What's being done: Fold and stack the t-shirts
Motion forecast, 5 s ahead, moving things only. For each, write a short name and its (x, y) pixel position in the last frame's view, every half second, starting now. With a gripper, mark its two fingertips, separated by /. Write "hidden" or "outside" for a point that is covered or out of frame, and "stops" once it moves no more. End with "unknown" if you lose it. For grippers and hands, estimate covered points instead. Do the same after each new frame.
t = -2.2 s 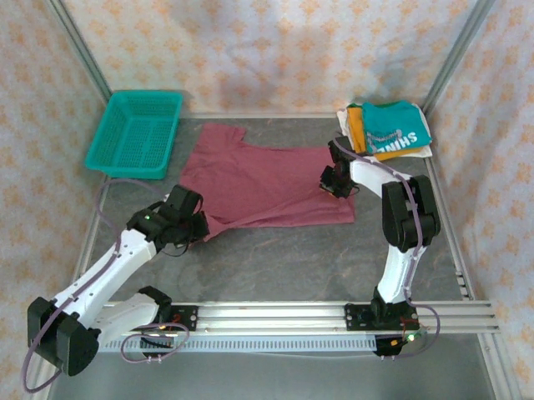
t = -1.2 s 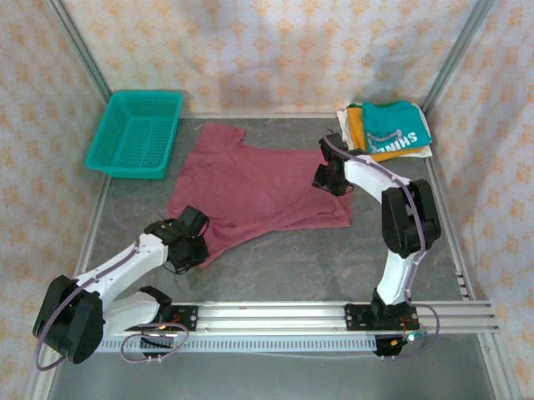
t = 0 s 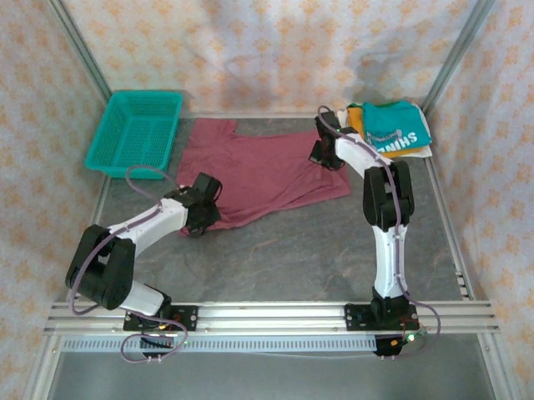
maroon t-shirt: (255, 173) (254, 176) (257, 187) (259, 193) (259, 192) (259, 190) (259, 183) stops
robot's left gripper: (206, 220)/(206, 220) (196, 223)/(196, 223) (192, 253)/(192, 253) (188, 217)/(192, 215) (207, 161)/(207, 161) (213, 155)/(213, 155) (215, 148)/(215, 147) (163, 179)/(173, 173) (163, 223)/(173, 215) (169, 222)/(169, 221) (164, 223)/(164, 223)
robot's right gripper: (322, 163)/(322, 163) (336, 183)/(336, 183) (351, 219)/(351, 219) (353, 211)/(358, 214) (329, 154)/(329, 154) (327, 154)/(327, 154) (326, 143)/(327, 143) (314, 159)/(324, 162) (310, 200)/(321, 201) (312, 193)/(323, 195) (347, 200)/(358, 207)

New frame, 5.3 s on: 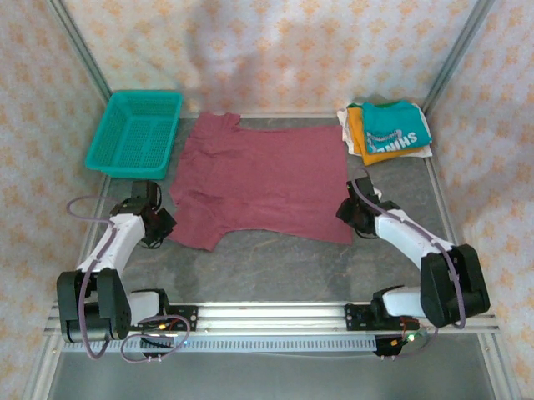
robot's left gripper: (165, 232)/(165, 232) (166, 239)/(166, 239) (170, 244)/(170, 244) (168, 244)/(168, 244) (164, 250)/(164, 250) (159, 225)/(159, 225) (161, 233)/(161, 232) (167, 252)/(167, 252) (167, 214)/(167, 214) (160, 202)/(160, 202) (161, 190)/(161, 190)
robot's right gripper: (345, 212)/(357, 219) (347, 230)/(359, 239) (350, 238)/(354, 240) (349, 238)/(349, 238) (353, 237)/(353, 237) (353, 222)/(353, 222) (356, 216)/(356, 216) (355, 231)/(355, 231) (350, 208)/(350, 208) (346, 190)/(346, 190) (343, 184)/(343, 184)

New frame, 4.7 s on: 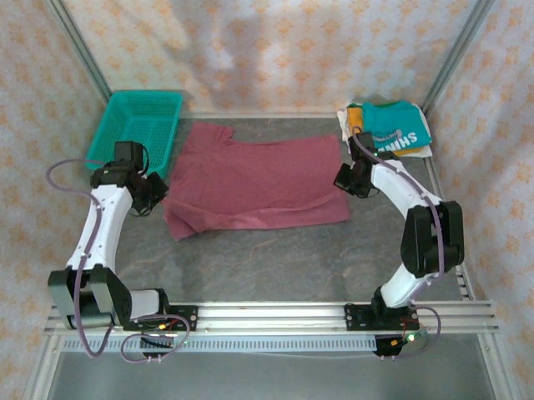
robot's left gripper: (160, 197)/(160, 197) (163, 184)/(163, 184) (178, 164)/(186, 160) (186, 212)/(196, 207) (195, 213)/(201, 210) (203, 195)/(203, 195) (220, 175)/(220, 175) (199, 173)/(208, 171) (187, 202)/(191, 200) (179, 222)/(183, 219) (176, 206)/(182, 203)
robot's right gripper: (344, 188)/(344, 188) (341, 180)/(341, 180) (331, 162)/(340, 166) (321, 178)/(330, 181) (317, 175)/(326, 177) (315, 174)/(325, 177) (314, 174)/(324, 176) (306, 176)/(315, 178) (306, 191)/(307, 192) (326, 203)/(326, 203) (320, 210)/(323, 212)

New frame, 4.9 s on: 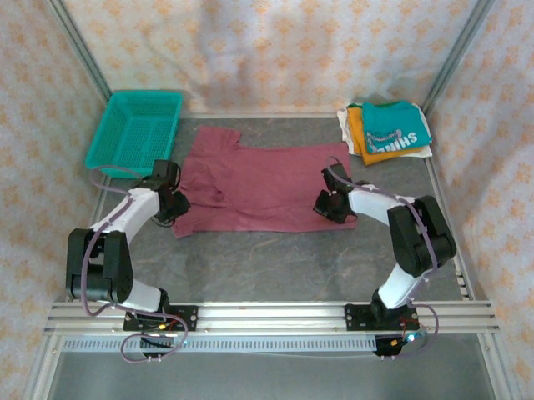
maroon t-shirt: (263, 187) (262, 187) (261, 187) (261, 187) (261, 187) (261, 187) (261, 186) (261, 184) (261, 182) (263, 187) (265, 197)
robot's left gripper: (175, 214)/(180, 211) (194, 197)/(201, 194) (200, 190)/(200, 190) (196, 191)/(203, 188) (200, 192)/(200, 192) (195, 190)/(203, 187) (199, 195)/(199, 195) (200, 176)/(200, 176) (187, 181)/(197, 178) (181, 216)/(189, 212) (179, 238)/(187, 233)
robot's right gripper: (322, 211)/(324, 212) (316, 196)/(320, 198) (315, 195)/(319, 197) (314, 195)/(319, 197) (314, 195)/(319, 198) (313, 194)/(319, 197) (311, 194)/(318, 197) (311, 194)/(317, 197) (311, 194)/(319, 197) (322, 205)/(328, 208) (328, 218)/(334, 222)

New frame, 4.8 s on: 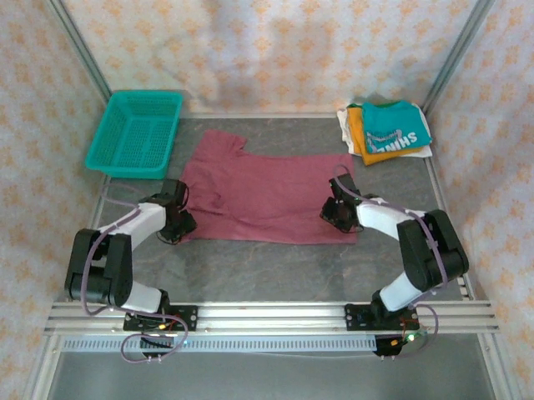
robot's left gripper: (180, 234)/(188, 229) (175, 161)/(185, 155) (199, 123)/(214, 120) (198, 139)/(214, 135) (206, 135)/(212, 133) (214, 133)/(214, 133) (211, 109)/(211, 109) (211, 121)/(211, 121) (209, 122)/(209, 122) (197, 120)/(197, 120) (193, 108)/(193, 108)
robot's right gripper: (326, 216)/(331, 219) (328, 175)/(337, 180) (333, 139)/(342, 144) (327, 154)/(335, 159) (325, 155)/(334, 160) (332, 144)/(340, 149) (344, 148)/(355, 153) (350, 153)/(360, 159) (349, 158)/(353, 161) (348, 160)/(348, 160) (346, 149)/(346, 149)

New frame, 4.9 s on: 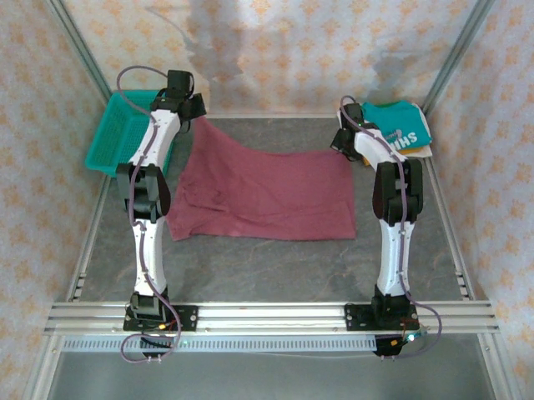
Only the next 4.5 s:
maroon t-shirt: (259, 190) (260, 194) (261, 197) (261, 201) (260, 204) stops
robot's left gripper: (194, 108)/(194, 108) (183, 124)/(183, 124) (173, 148)/(173, 148) (170, 152)/(170, 152) (169, 173)/(169, 173) (159, 183)/(170, 180) (180, 166)/(195, 165) (206, 170)/(219, 171) (213, 175)/(213, 175) (209, 176)/(210, 176)
robot's right gripper: (345, 149)/(345, 149) (352, 150)/(352, 150) (355, 164)/(355, 164) (356, 167)/(356, 167) (356, 176)/(356, 176) (355, 180)/(361, 183) (340, 171)/(348, 175) (321, 177)/(329, 180) stops

